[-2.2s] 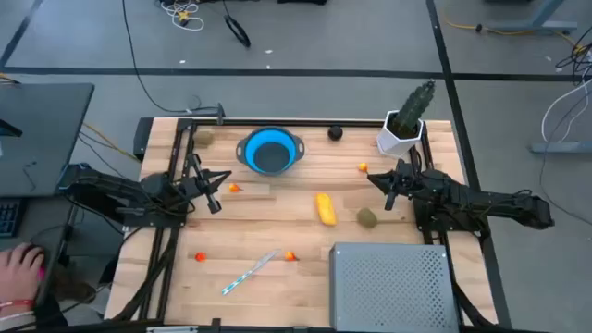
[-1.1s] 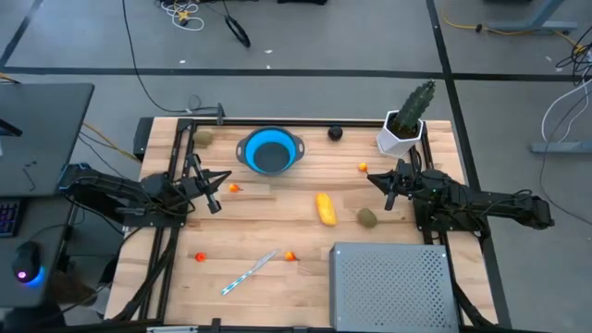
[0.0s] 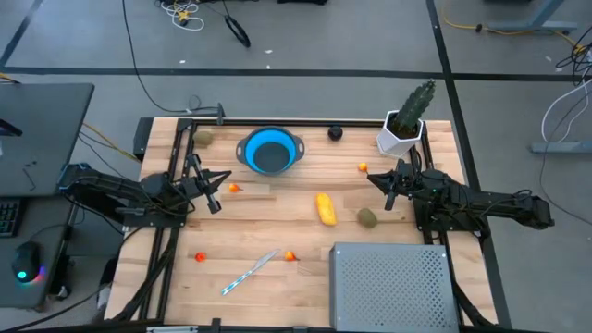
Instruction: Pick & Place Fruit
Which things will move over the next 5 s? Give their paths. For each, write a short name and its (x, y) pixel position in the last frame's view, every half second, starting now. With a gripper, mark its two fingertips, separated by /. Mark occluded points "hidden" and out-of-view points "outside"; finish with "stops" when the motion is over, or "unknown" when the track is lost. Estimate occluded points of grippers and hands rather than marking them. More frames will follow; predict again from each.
robot's left gripper: (232, 172)/(232, 172) (232, 172)/(232, 172) (232, 172)/(232, 172) (232, 172)/(232, 172) (232, 172)/(232, 172) (232, 172)/(232, 172) (232, 172)/(232, 172) (216, 160)/(216, 161) (229, 160)/(229, 161) (261, 178)/(262, 186) (269, 168)/(273, 184)
robot's right gripper: (367, 177)/(367, 176) (367, 177)/(367, 176) (367, 177)/(367, 176) (367, 177)/(367, 176) (367, 177)/(367, 176) (367, 177)/(367, 176) (367, 177)/(367, 176) (367, 177)/(367, 176) (369, 171)/(369, 171) (374, 162)/(374, 162) (370, 173)/(370, 173)

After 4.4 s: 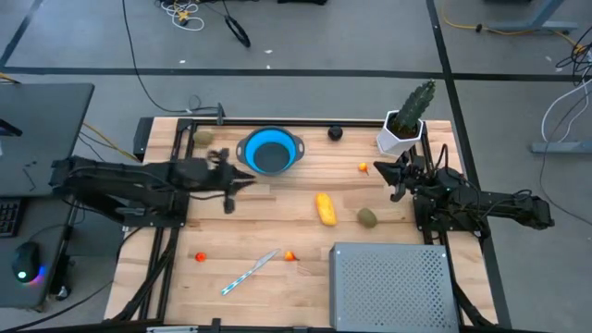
blue and grey collapsible colander: (270, 151) (270, 151) (270, 150) (268, 148) (273, 155) (281, 169) (282, 171) (284, 173) (286, 175) (290, 178) (294, 176)
robot's left gripper: (257, 177)/(258, 182) (269, 168)/(273, 185) (270, 164)/(274, 180) (266, 163)/(270, 175) (270, 173)/(270, 173) (277, 192)/(277, 192) (277, 194)/(277, 194) (278, 197)/(278, 197) (281, 198)/(281, 199) (283, 198)/(283, 199) (285, 186)/(283, 197)
robot's right gripper: (374, 163)/(374, 163) (372, 171)/(372, 171) (364, 173)/(364, 173) (354, 180)/(354, 180) (326, 183)/(327, 182) (310, 186)/(311, 182) (294, 196)/(295, 187) (293, 200)/(293, 189) (294, 201)/(294, 192) (294, 201)/(294, 199) (294, 195)/(294, 195)

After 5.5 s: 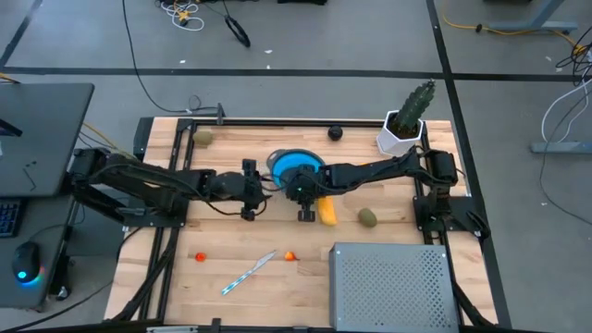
blue and grey collapsible colander: (298, 173) (298, 173) (301, 172) (316, 176) (345, 200) (368, 230) (387, 254) (398, 265) (400, 267) (400, 271) (401, 277)
robot's left gripper: (273, 181)/(272, 195) (263, 173)/(264, 189) (256, 163)/(260, 179) stops
robot's right gripper: (295, 199)/(295, 199) (295, 201)/(295, 200) (297, 193)/(297, 193) (316, 206)/(316, 206) (345, 227)/(345, 227) (365, 263)/(365, 263) (388, 289)/(388, 289) (395, 296)/(395, 294) (393, 300)/(393, 289) (385, 303)/(385, 290) (379, 294)/(380, 282)

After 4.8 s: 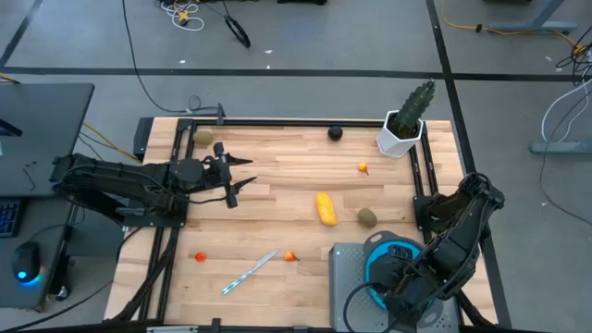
robot's right gripper: (384, 303)/(385, 290) (379, 286)/(380, 274) (367, 275)/(367, 262) (354, 268)/(351, 255) (323, 247)/(322, 235) (339, 220)/(339, 209) (374, 208)/(377, 198) (393, 233)/(396, 223) (398, 243)/(401, 233) (399, 250)/(401, 241) (400, 248)/(401, 246)

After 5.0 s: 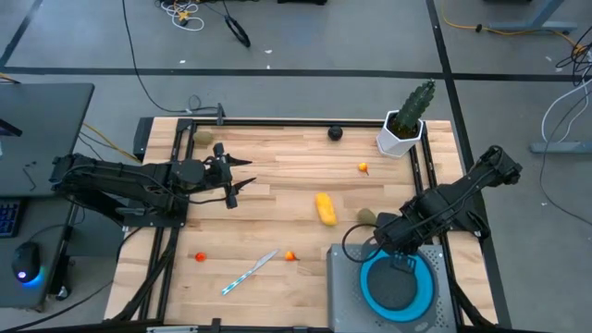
blue and grey collapsible colander: (397, 283) (401, 293) (412, 305) (421, 302) (418, 298) stops
robot's left gripper: (253, 163)/(256, 178) (253, 163)/(256, 178) (253, 163)/(256, 178) (253, 163)/(256, 178) (253, 163)/(256, 178) (253, 163)/(256, 178) (253, 163)/(256, 178) (253, 163)/(256, 178) (253, 163)/(256, 178) (253, 163)/(256, 178) (267, 185)/(265, 201)
robot's right gripper: (400, 248)/(401, 246) (404, 259)/(405, 258) (419, 277)/(419, 276) (425, 270)/(425, 269) (421, 268)/(422, 264) (416, 270)/(420, 258) (411, 268)/(416, 254) (408, 265)/(412, 251) (401, 256)/(404, 243) (341, 241)/(341, 226) (338, 253)/(337, 238)

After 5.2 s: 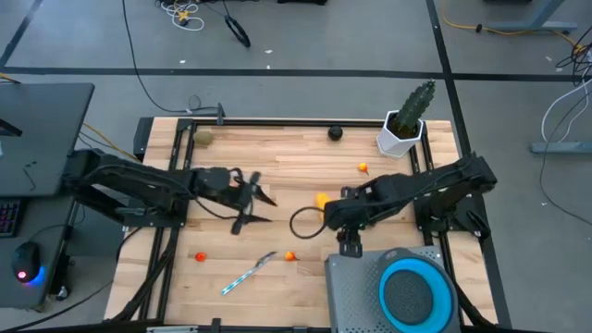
robot's left gripper: (278, 207)/(273, 222) (297, 239)/(289, 254) (317, 243)/(313, 258) (324, 244)/(320, 260) (328, 244)/(325, 260) (331, 244)/(329, 260) (331, 234)/(331, 250) (329, 232)/(330, 248) (327, 230)/(327, 246) (315, 214)/(315, 229) (287, 192)/(287, 209)
robot's right gripper: (338, 239)/(339, 224) (343, 208)/(347, 193) (340, 208)/(345, 194) (336, 207)/(340, 192) (336, 207)/(339, 192) (334, 207)/(338, 192) (334, 207)/(338, 192) (334, 207)/(338, 193) (334, 207)/(338, 193) (334, 208)/(338, 193) (327, 210)/(333, 199)

